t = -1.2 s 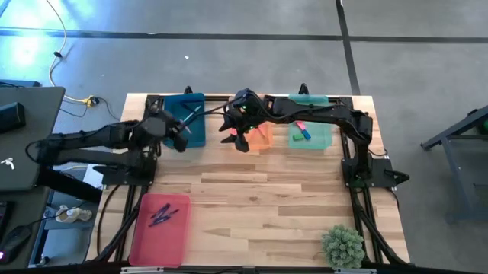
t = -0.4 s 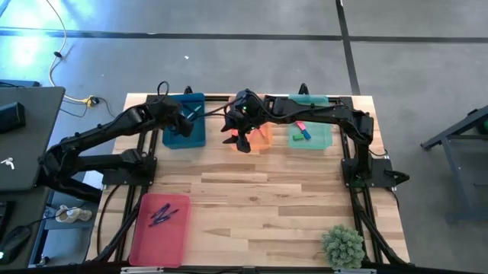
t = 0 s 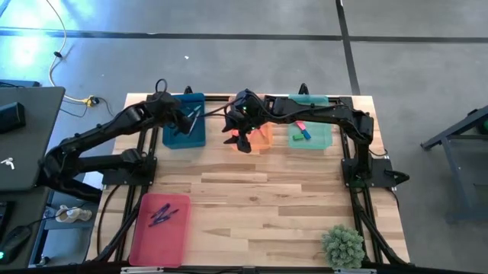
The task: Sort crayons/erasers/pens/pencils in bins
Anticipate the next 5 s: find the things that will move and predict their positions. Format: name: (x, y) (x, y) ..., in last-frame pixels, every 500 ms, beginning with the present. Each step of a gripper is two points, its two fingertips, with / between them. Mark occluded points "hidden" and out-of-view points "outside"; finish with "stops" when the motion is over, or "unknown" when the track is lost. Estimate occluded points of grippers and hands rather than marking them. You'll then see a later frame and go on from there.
robot's left gripper: (181, 111)/(186, 114) (184, 113)/(188, 118) (193, 135)/(195, 140) (197, 148)/(197, 153) (197, 153)/(197, 159) (197, 151)/(197, 158) (197, 151)/(197, 158) (197, 151)/(197, 157) (197, 150)/(197, 157) (195, 145)/(195, 152) (193, 144)/(194, 151)
robot's right gripper: (225, 143)/(223, 133) (227, 149)/(226, 139) (242, 135)/(239, 123) (254, 134)/(252, 122) (273, 136)/(273, 125) (297, 147)/(297, 136) (304, 151)/(304, 141) (305, 152)/(305, 143) stops

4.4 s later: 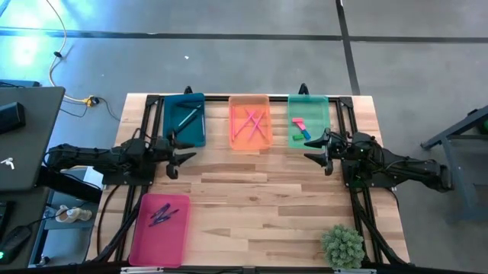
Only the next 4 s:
robot's left gripper: (196, 147)/(196, 153) (195, 145)/(195, 152) (188, 139)/(189, 146) stops

